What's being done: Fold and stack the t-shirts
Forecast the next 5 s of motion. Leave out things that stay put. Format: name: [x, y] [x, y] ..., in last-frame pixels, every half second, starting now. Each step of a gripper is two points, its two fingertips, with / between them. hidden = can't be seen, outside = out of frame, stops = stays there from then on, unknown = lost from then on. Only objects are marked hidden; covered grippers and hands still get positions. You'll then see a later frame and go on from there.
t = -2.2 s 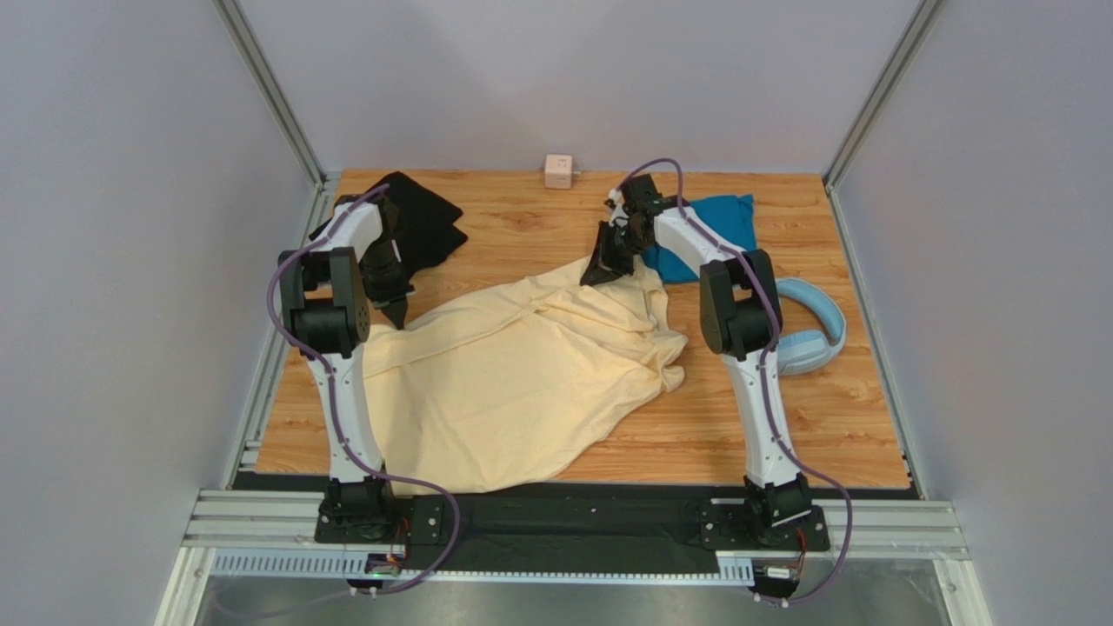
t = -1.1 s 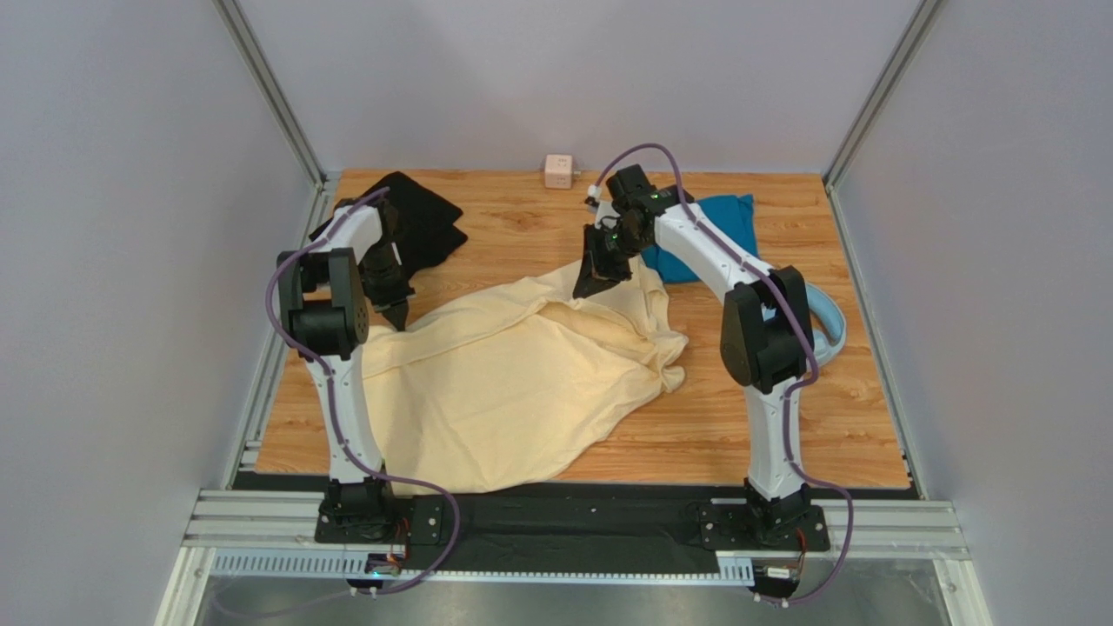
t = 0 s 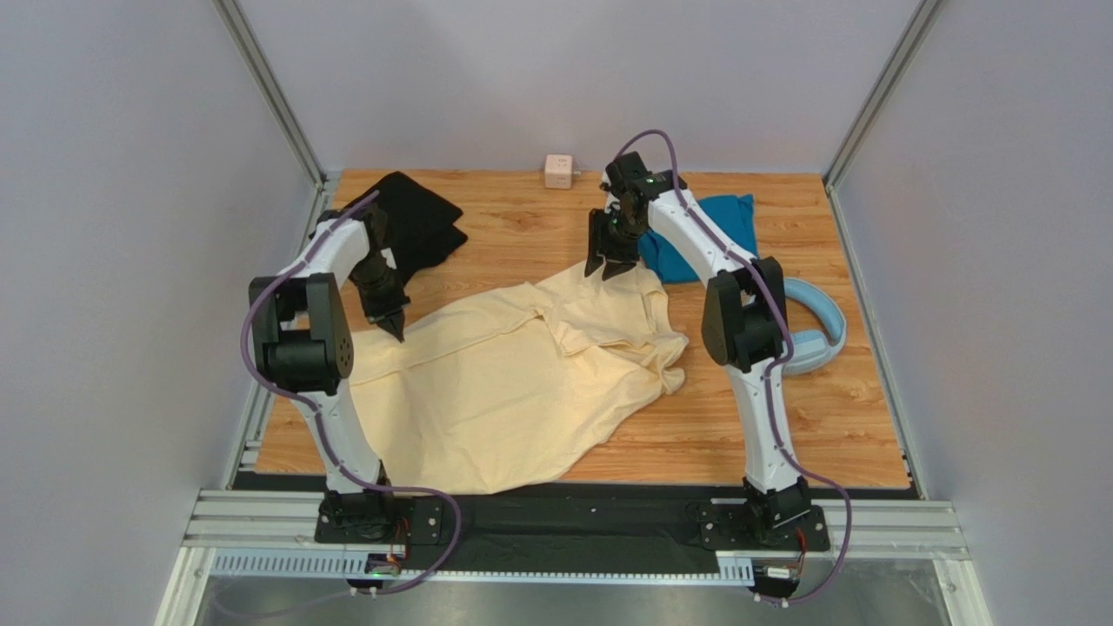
pale yellow t-shirt: [506, 376] [506, 376] [503, 360] [499, 355] stops
robot's left gripper: [402, 339]/[402, 339] [402, 360]/[402, 360] [398, 338]/[398, 338] [398, 326]/[398, 326] [399, 313]/[400, 313] [414, 347]/[417, 345] [418, 353]/[421, 352] [419, 358]/[422, 357] stops
robot's right gripper: [587, 276]/[602, 278] [600, 286]/[600, 286] [611, 267]/[611, 267] [592, 246]/[602, 251] [601, 220]/[616, 227] [654, 355]/[680, 357] [677, 355]/[708, 357] [665, 372]/[697, 372] [652, 370]/[680, 369] [671, 359]/[671, 359] [671, 346]/[672, 346]

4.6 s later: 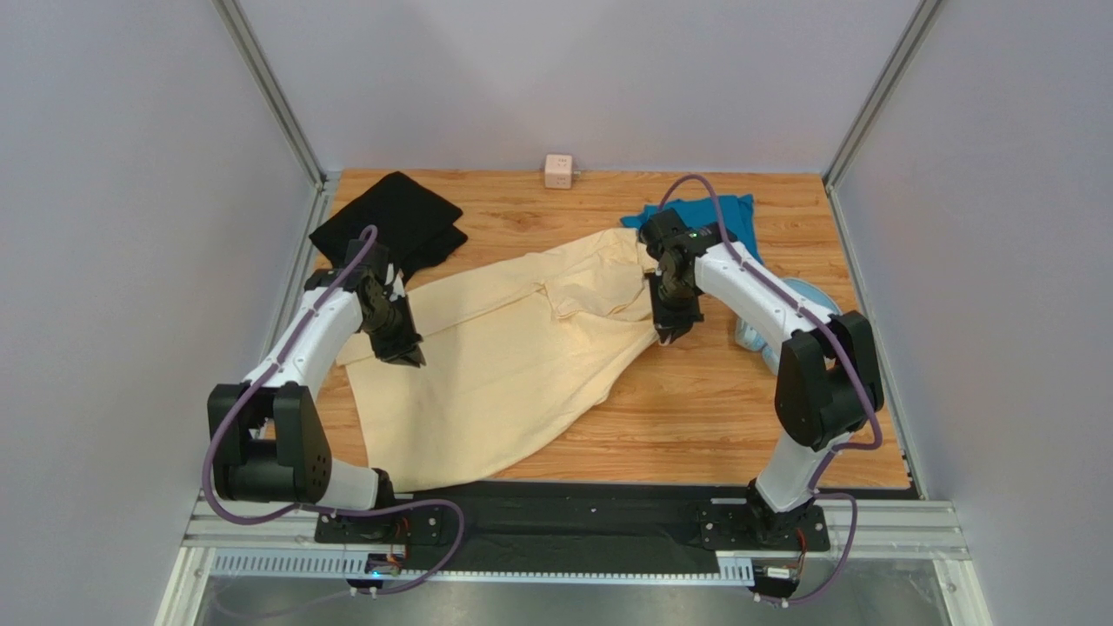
robot's right gripper: [667, 341]/[668, 340] [673, 358]/[673, 358] [651, 332]/[654, 332] [617, 313]/[621, 313] [562, 309]/[569, 313] [552, 299]/[570, 304] [628, 323]/[650, 320] [625, 330]/[648, 325] [616, 343]/[637, 337] [620, 324]/[620, 324] [619, 322]/[619, 322]

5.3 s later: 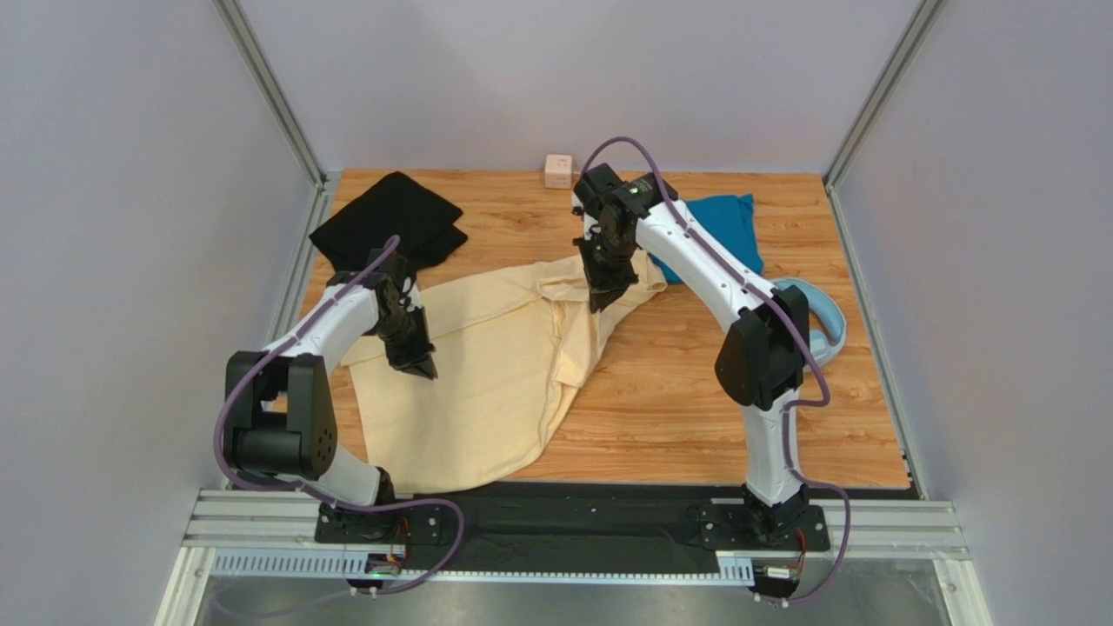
pale yellow t-shirt: [478, 363] [478, 363] [478, 363] [478, 363] [478, 363] [478, 363] [478, 363] [481, 363] [486, 360] [492, 355] [497, 351]
robot's left gripper: [434, 376]/[435, 375] [434, 381]/[435, 381] [432, 384]/[433, 384] [431, 384]/[432, 383] [431, 384]/[432, 383] [431, 385]/[432, 385] [430, 388]/[431, 388] [428, 394]/[429, 393] [415, 397]/[417, 396] [429, 345]/[429, 345] [434, 320]/[434, 320]
robot's right gripper: [596, 311]/[596, 311] [554, 312]/[554, 312] [502, 324]/[516, 327] [564, 358]/[584, 356] [562, 359]/[581, 356] [564, 353]/[577, 351] [571, 351]/[571, 351] [601, 331]/[601, 331] [638, 336]/[638, 336] [658, 316]/[658, 316] [658, 331]/[658, 331]

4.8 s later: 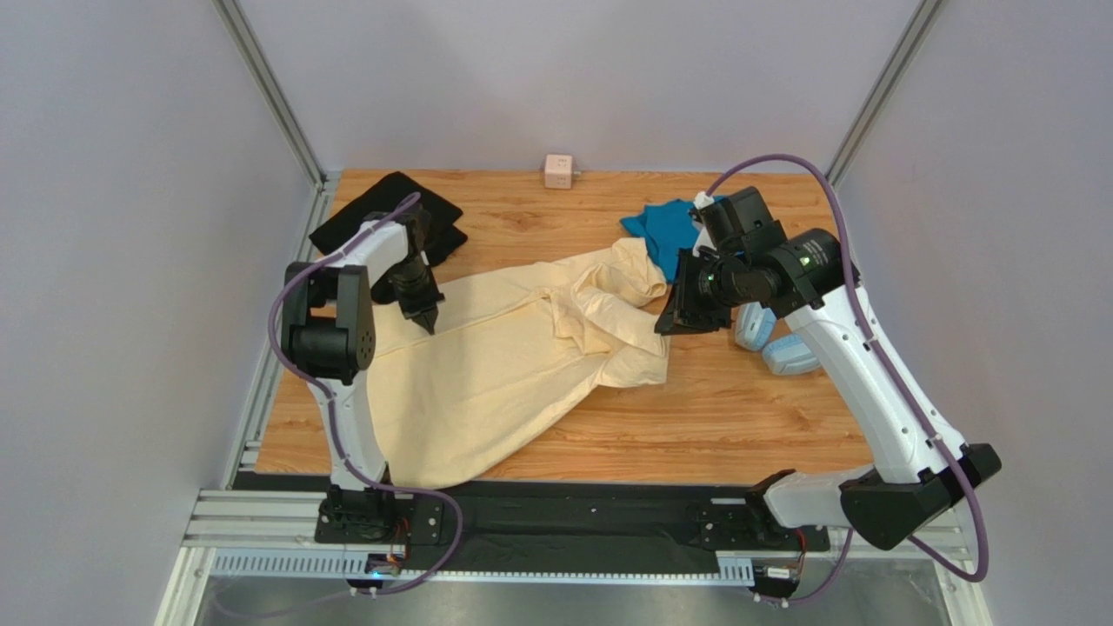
robot's left gripper: [432, 331]/[432, 331] [435, 309]/[435, 309] [441, 293]/[441, 293] [469, 291]/[469, 291] [451, 278]/[453, 277] [431, 428]/[438, 426] [426, 466]/[435, 462] [434, 467]/[445, 462] [434, 473]/[445, 468] [437, 474]/[437, 474] [428, 451]/[430, 450]
robot's right gripper: [660, 330]/[660, 330] [657, 319]/[657, 319] [650, 290]/[650, 290] [649, 289]/[649, 289] [658, 297]/[658, 297] [653, 300]/[653, 300] [638, 272]/[638, 272] [643, 266]/[643, 266] [651, 251]/[651, 251] stops

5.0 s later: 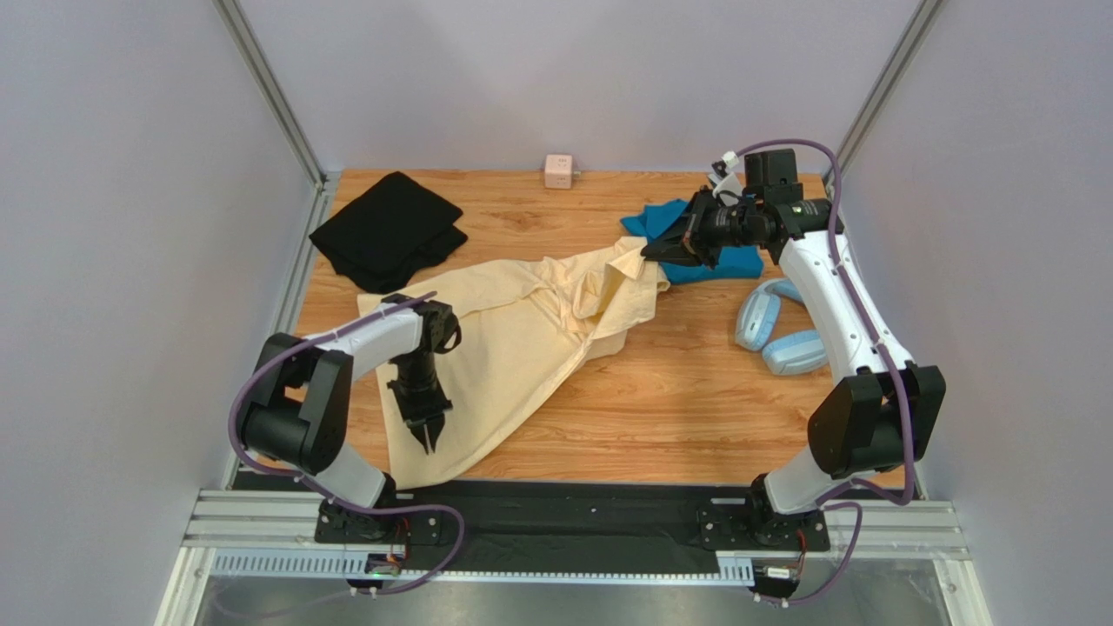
robot's left gripper: [428, 451]/[430, 450] [395, 459]/[415, 448] [383, 460]/[398, 453] [383, 454]/[397, 449] [440, 432]/[455, 432] [439, 452]/[462, 457] [441, 452]/[469, 462] [449, 456]/[473, 464] [462, 460]/[462, 460] [455, 467]/[466, 470] [463, 459]/[474, 461]
robot's right gripper: [644, 254]/[644, 254] [644, 252]/[644, 252] [642, 244]/[642, 244] [629, 179]/[629, 179] [607, 192]/[607, 192] [604, 195]/[604, 195] [603, 200]/[603, 200] [605, 197]/[605, 197] [610, 195]/[610, 195] [615, 191]/[615, 191] [620, 188]/[620, 188]

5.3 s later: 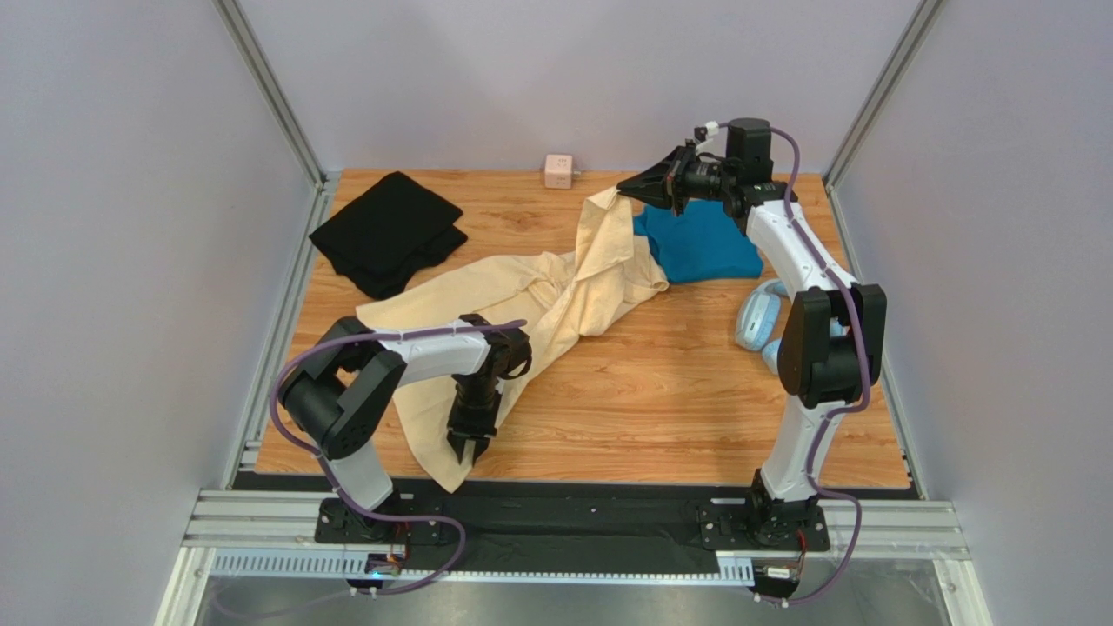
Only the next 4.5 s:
pale yellow t-shirt: [504, 329] [504, 329] [510, 321] [508, 322] [533, 319] [543, 315] [558, 319] [550, 335] [545, 341] [535, 339]
robot's left gripper: [463, 460]/[473, 462] [468, 462]/[468, 462] [453, 423]/[453, 423] [415, 396]/[415, 396] [392, 372]/[392, 372] [380, 371]/[380, 371] [363, 350]/[363, 350] [377, 363]/[377, 363] [397, 399]/[397, 399] [386, 379]/[386, 379]
robot's right gripper: [620, 187]/[620, 187] [620, 183]/[620, 183] [628, 193]/[628, 193] [652, 250]/[652, 250] [692, 335]/[692, 335] [712, 334]/[712, 334] [741, 314]/[741, 314] [729, 331]/[729, 331] [724, 329]/[724, 329] [703, 264]/[703, 264]

